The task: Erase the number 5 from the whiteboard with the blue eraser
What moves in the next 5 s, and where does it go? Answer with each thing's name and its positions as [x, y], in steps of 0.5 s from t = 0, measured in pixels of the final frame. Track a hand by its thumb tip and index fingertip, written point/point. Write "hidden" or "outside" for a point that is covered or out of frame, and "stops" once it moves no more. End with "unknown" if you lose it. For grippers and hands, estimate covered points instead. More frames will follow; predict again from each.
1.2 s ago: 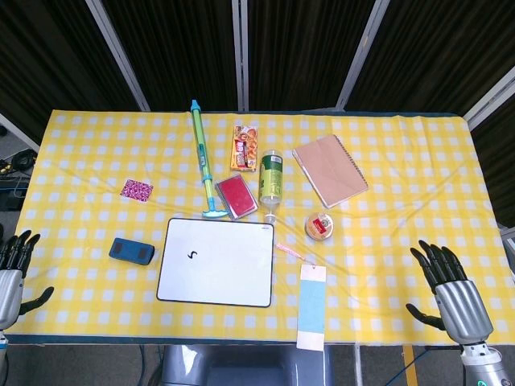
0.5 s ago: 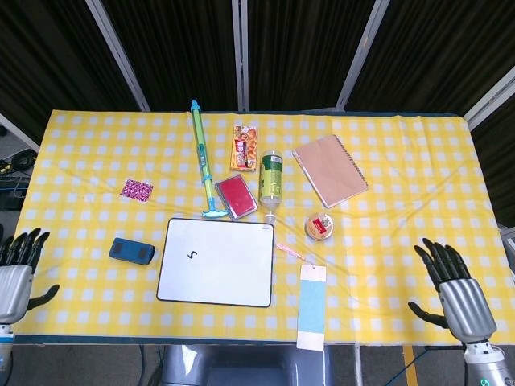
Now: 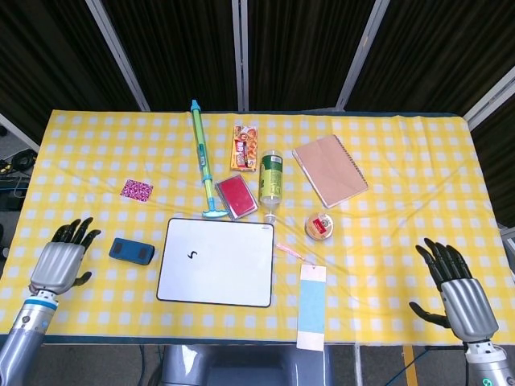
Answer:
blue eraser: [132, 251] [132, 251] [132, 251] [141, 249] [169, 242] [200, 252] [201, 252] [196, 249] [210, 258] [194, 247] [197, 250]
left robot hand: [90, 273]/[100, 232] [114, 270]/[124, 233] [126, 266]/[137, 234] [137, 264]/[147, 235] [168, 254]/[175, 229] [200, 264]/[207, 240] [201, 262]/[208, 240] [196, 259]/[202, 237] [209, 269]/[217, 246] [194, 257]/[201, 235] [197, 260]/[204, 238]

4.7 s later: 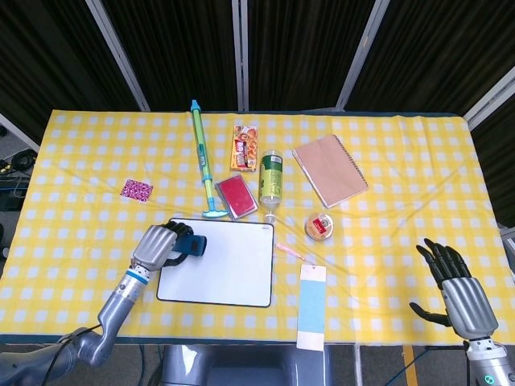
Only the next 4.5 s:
blue eraser: [185, 244] [208, 255] [199, 252] [186, 247] [191, 249] [186, 248] [168, 237] [138, 237] [127, 246] [130, 251]
left robot hand: [186, 254]/[192, 232] [208, 265]/[215, 243] [199, 262]/[206, 240] [187, 258]/[193, 235] [192, 260]/[198, 238] [188, 258]/[194, 237] [170, 249]/[174, 225] [139, 249]/[143, 225] [127, 259]/[131, 231] [124, 270]/[128, 223]

